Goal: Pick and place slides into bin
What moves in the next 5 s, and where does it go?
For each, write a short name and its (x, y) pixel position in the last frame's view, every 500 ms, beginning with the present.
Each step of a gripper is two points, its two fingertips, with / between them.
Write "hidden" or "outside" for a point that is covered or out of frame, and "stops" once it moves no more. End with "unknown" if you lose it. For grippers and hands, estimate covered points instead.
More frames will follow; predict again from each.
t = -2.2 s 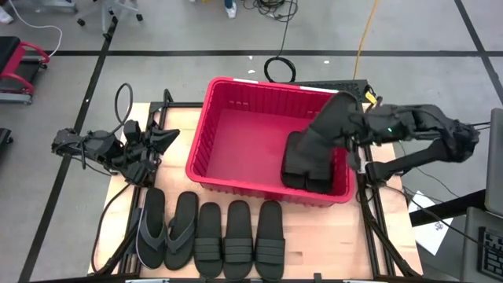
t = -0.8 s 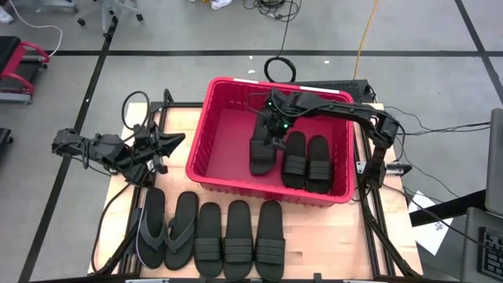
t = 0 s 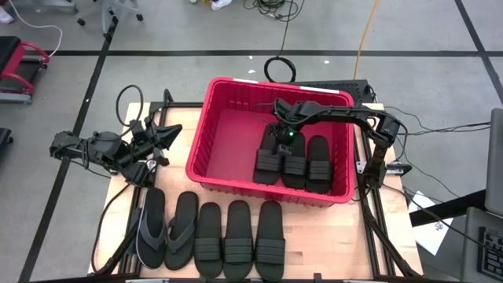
robot's left gripper: (182, 126)/(183, 127) (183, 129)/(184, 130) (184, 130)/(184, 131) (187, 139)/(187, 140) (211, 166)/(211, 166) (266, 205)/(266, 205) (267, 238)/(267, 239) (270, 239)/(268, 251) (268, 237)/(267, 254) (270, 251)/(270, 254) (272, 258)/(272, 258)
robot's right gripper: (273, 154)/(273, 153) (273, 155)/(273, 150) (267, 135)/(267, 130) (287, 150)/(287, 150) (304, 161)/(304, 161) (333, 175)/(333, 175) (342, 177)/(342, 177) (341, 178)/(341, 178) (341, 181)/(341, 181) stops

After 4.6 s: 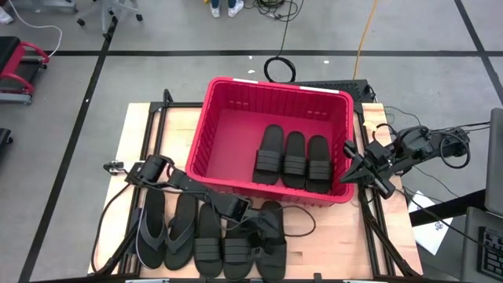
black slide sandal: (271, 241) (272, 240) (234, 165) (224, 123) (233, 131) (240, 142) (244, 150) (242, 153) stops
robot's left gripper: (271, 254)/(271, 255) (269, 258)/(269, 258) (246, 168)/(246, 168) (228, 139)/(228, 139) (228, 147)/(228, 147) (241, 152)/(241, 152) (243, 157)/(243, 157) (243, 151)/(241, 158) (237, 123)/(236, 130) (212, 94)/(212, 94) (205, 93)/(205, 94)
robot's right gripper: (341, 181)/(341, 181) (342, 185)/(342, 185) (342, 185)/(342, 185) (330, 154)/(330, 154) (328, 150)/(328, 150) (328, 147)/(328, 147) (328, 150)/(328, 150) (328, 152)/(328, 152) (347, 127)/(347, 127) (374, 111)/(374, 111) (361, 135)/(361, 135)

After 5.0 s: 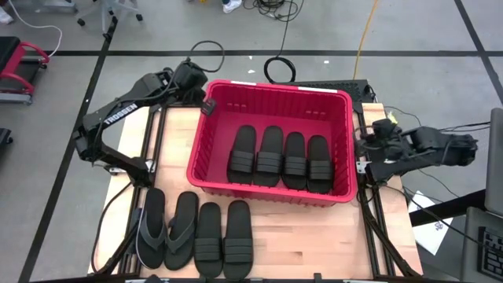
black slide sandal: (269, 156) (269, 156) (264, 155) (254, 156) (254, 156) (254, 156) (254, 156) (254, 156) (254, 156) (257, 152) (260, 149)
black slide sandal: (241, 154) (241, 154) (237, 154) (226, 155) (226, 155) (226, 155) (226, 155) (226, 155) (227, 154) (230, 152) (233, 150)
red plastic bin: (272, 142) (272, 142) (267, 141) (255, 143) (255, 143) (255, 143) (255, 143) (255, 143) (255, 142) (260, 139) (264, 135)
small black slide sandal: (295, 160) (295, 160) (290, 160) (279, 162) (279, 162) (279, 162) (279, 162) (279, 162) (280, 161) (283, 156) (286, 150)
small black slide sandal: (318, 164) (318, 164) (314, 163) (303, 167) (303, 167) (303, 167) (303, 167) (303, 167) (304, 165) (307, 158) (310, 150)
robot's left gripper: (205, 93)/(205, 94) (203, 98)/(203, 98) (203, 100)/(204, 100) (202, 102)/(202, 102) (220, 143)/(220, 143) (222, 145)/(222, 145) (210, 183)/(210, 183) (223, 168)/(223, 168) (223, 163)/(223, 163) (223, 156)/(223, 156) (221, 151)/(221, 151)
robot's right gripper: (361, 135)/(361, 135) (351, 141)/(351, 141) (346, 136)/(346, 136) (334, 142)/(334, 142) (330, 181)/(330, 181) (322, 133)/(322, 133) (322, 129)/(322, 129) (320, 116)/(320, 116) (318, 97)/(318, 97) (316, 81)/(316, 81) (322, 79)/(322, 79)

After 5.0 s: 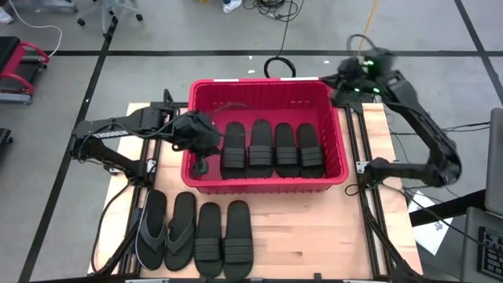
robot's left gripper: (221, 151)/(221, 151) (227, 144)/(227, 144) (235, 164)/(235, 164) (235, 231)/(235, 231) (216, 248)/(215, 250) (235, 242)/(234, 252) (235, 241)/(235, 255) (240, 231)/(240, 244) (232, 239)/(231, 252) (236, 247)/(236, 253) (240, 257)/(240, 257)
robot's right gripper: (322, 79)/(322, 79) (342, 120)/(342, 120) (363, 146)/(363, 146) (374, 164)/(374, 164) (365, 144)/(365, 144) (353, 141)/(353, 141) (356, 147)/(356, 147) stops

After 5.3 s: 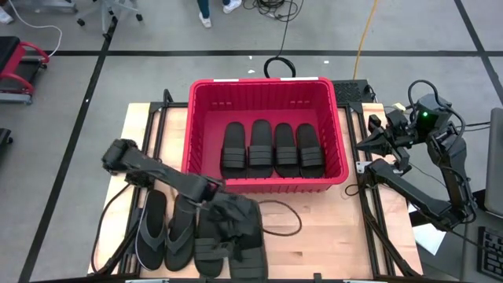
black slide sandal: (247, 244) (250, 141) (262, 132) (268, 123) (270, 114) (271, 105) (284, 113) (296, 121) (302, 130) (305, 139) (306, 147)
robot's left gripper: (240, 261)/(239, 261) (252, 153)/(252, 153) (268, 143)/(268, 143) (267, 121)/(267, 121) (272, 100)/(272, 100) (278, 109)/(278, 109) (277, 113)/(277, 114) (267, 98)/(265, 101) (243, 79)/(240, 86) (227, 78)/(224, 86) (225, 81)/(222, 89)
robot's right gripper: (356, 146)/(356, 146) (356, 144)/(356, 144) (350, 118)/(350, 111) (319, 115)/(317, 103) (299, 107)/(303, 95) (289, 109)/(292, 97) (288, 108)/(289, 107) (313, 111)/(314, 111) (312, 130)/(312, 130) (320, 140)/(320, 140) (312, 159)/(315, 154)

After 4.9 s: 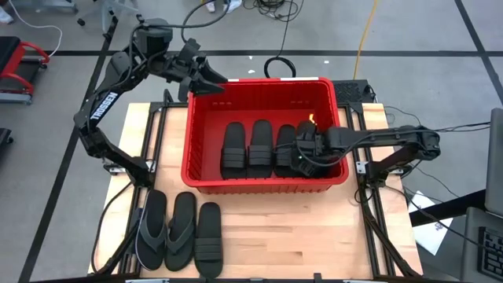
robot's left gripper: (225, 81)/(222, 89) (224, 84)/(220, 92) (223, 86)/(219, 94) (222, 86)/(219, 95) (221, 88)/(219, 97) stops
robot's right gripper: (312, 156)/(315, 153) (314, 158)/(319, 152) (301, 153)/(303, 146) (306, 135)/(305, 130) (309, 149)/(308, 145) (310, 149)/(310, 144) (306, 152)/(305, 147) (309, 167)/(308, 162) (312, 161)/(312, 161) (326, 158)/(326, 158) (326, 163)/(325, 163)

